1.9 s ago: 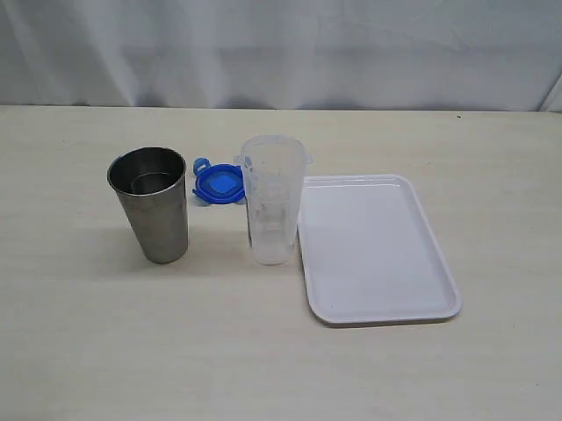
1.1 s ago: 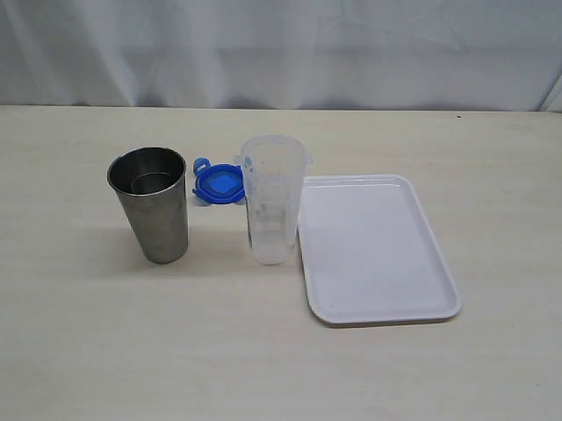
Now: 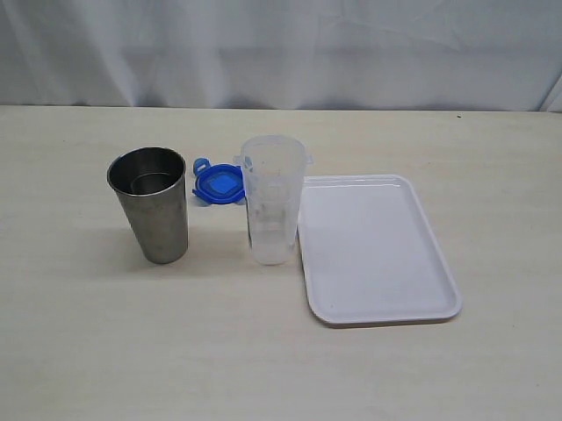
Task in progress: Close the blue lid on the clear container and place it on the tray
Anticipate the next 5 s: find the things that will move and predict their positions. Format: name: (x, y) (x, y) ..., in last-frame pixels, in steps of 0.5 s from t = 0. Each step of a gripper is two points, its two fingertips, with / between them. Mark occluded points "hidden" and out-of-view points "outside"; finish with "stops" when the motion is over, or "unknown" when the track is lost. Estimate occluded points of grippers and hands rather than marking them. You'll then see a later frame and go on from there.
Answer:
robot's left gripper: outside outside (33, 171)/(102, 212) (95, 200)/(147, 237) (110, 202)/(158, 235) (110, 200)/(164, 239) (131, 187)/(181, 228) (133, 160)/(184, 200) (134, 160)/(184, 200) (134, 160)/(184, 199) (139, 164)/(180, 195)

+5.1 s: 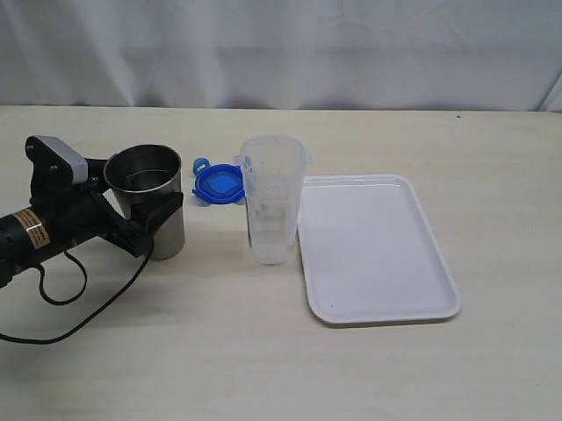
steel cup: (148, 200) (156, 200) (163, 201) (176, 160) (189, 120) (199, 96) (205, 99) (212, 101) (214, 101) (219, 104) (225, 107)
robot's left gripper: (139, 164)/(180, 195) (142, 167)/(182, 197) (156, 162)/(196, 194) (145, 119)/(190, 147) (159, 79)/(204, 101) (193, 56)/(238, 81) (214, 70)/(252, 106) (216, 67)/(252, 110) (207, 62)/(249, 91) (209, 62)/(251, 91) (218, 65)/(261, 98)

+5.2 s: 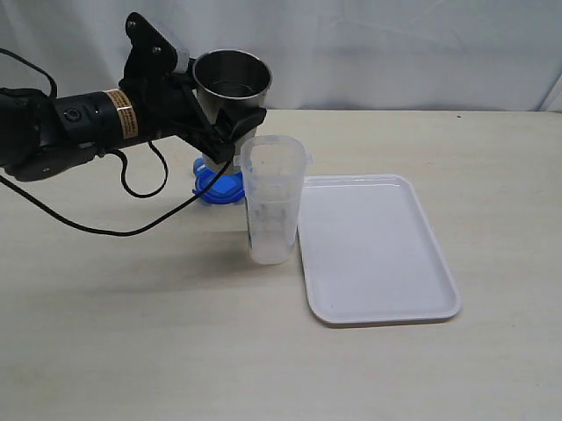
steel cup: (227, 108) (227, 107) (228, 105) (229, 104) (230, 102) stops
robot's left gripper: (224, 69)/(264, 109) (226, 66)/(262, 115) (233, 63)/(265, 119) (236, 62)/(263, 123) (238, 60)/(261, 124) (240, 58)/(259, 125) (242, 57)/(257, 125) (243, 57)/(256, 126) (243, 57)/(256, 126) (244, 57)/(255, 126) (242, 60)/(251, 128)

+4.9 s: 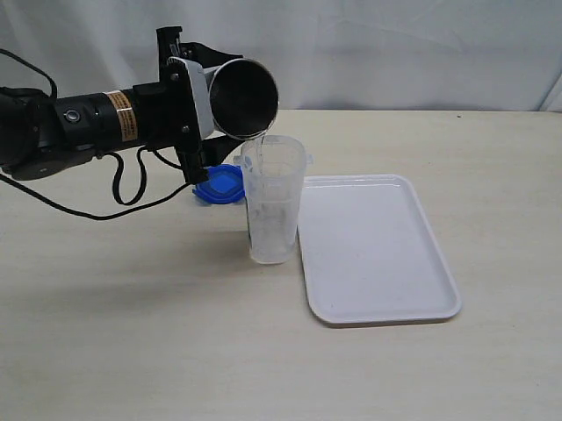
steel cup: (231, 98) (230, 99) (229, 102) (208, 110) (171, 104) (134, 86) (130, 89) (137, 99) stops
robot's left gripper: (242, 60)/(252, 128) (241, 60)/(253, 128) (236, 62)/(257, 127) (217, 67)/(256, 112) (122, 62)/(170, 71) (115, 48)/(159, 60) (110, 67)/(154, 79) (123, 72)/(165, 81) (124, 74)/(165, 84) (125, 76)/(167, 87) (120, 81)/(166, 92)

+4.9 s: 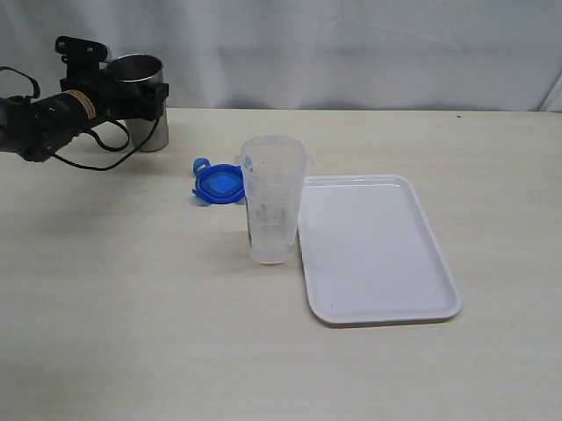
robot's left gripper: (123, 77)/(165, 88) (114, 92)/(166, 104) (119, 112)/(170, 123) (100, 128)/(152, 137) (85, 138)/(142, 146) outside/(73, 65) outside/(45, 188) outside/(51, 190) outside/(55, 169) (40, 153)/(76, 146) (147, 173)/(174, 173)

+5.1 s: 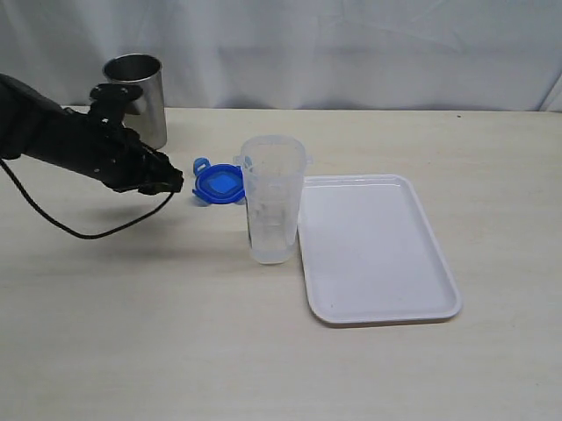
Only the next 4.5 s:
blue lid: (220, 183) (220, 183) (220, 183) (220, 183) (220, 183) (220, 183) (213, 176) (191, 200) (149, 235) (134, 255)
robot's left gripper: (158, 175)/(183, 181) (180, 172)/(185, 201) (193, 185)/(193, 216) (190, 175)/(191, 206) (204, 173)/(207, 202) (194, 176)/(197, 204) (200, 196)/(200, 200) (183, 225)/(183, 227) (130, 264)/(131, 265) (117, 281)/(117, 288)

